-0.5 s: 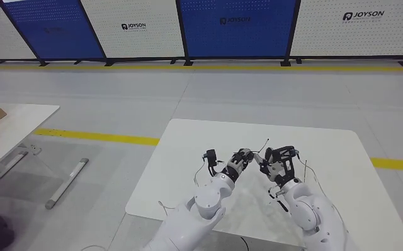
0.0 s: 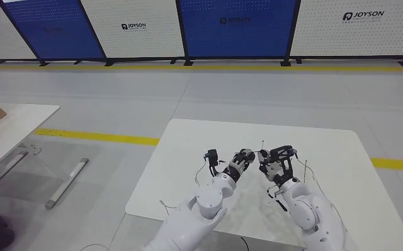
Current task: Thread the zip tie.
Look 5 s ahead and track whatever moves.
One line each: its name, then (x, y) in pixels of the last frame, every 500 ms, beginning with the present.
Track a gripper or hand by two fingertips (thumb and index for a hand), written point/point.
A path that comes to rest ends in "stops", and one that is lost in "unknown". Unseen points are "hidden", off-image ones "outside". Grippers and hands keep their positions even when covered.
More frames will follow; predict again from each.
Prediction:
black zip tie: (254, 151) (252, 150) (250, 149) (248, 147) (252, 150) (254, 151) (254, 150) (253, 149) (250, 149) (247, 148) (233, 146)
robot's left gripper: (250, 148)/(251, 148) (252, 147)/(253, 146) (252, 144)/(252, 144) (249, 144)/(249, 143) (253, 146)/(253, 146) (254, 147)/(254, 147) (254, 146)/(254, 146) (254, 145)/(254, 145) (253, 143)/(253, 143) (250, 144)/(250, 144) (233, 141)/(233, 141)
robot's right gripper: (257, 153)/(257, 153) (255, 154)/(255, 154) (254, 156)/(254, 156) (254, 157)/(255, 156) (243, 165)/(268, 155) (244, 163)/(267, 154) (253, 156)/(254, 156) (252, 157)/(252, 157) (252, 158)/(252, 158) (251, 159)/(261, 156) (282, 157)/(306, 155)

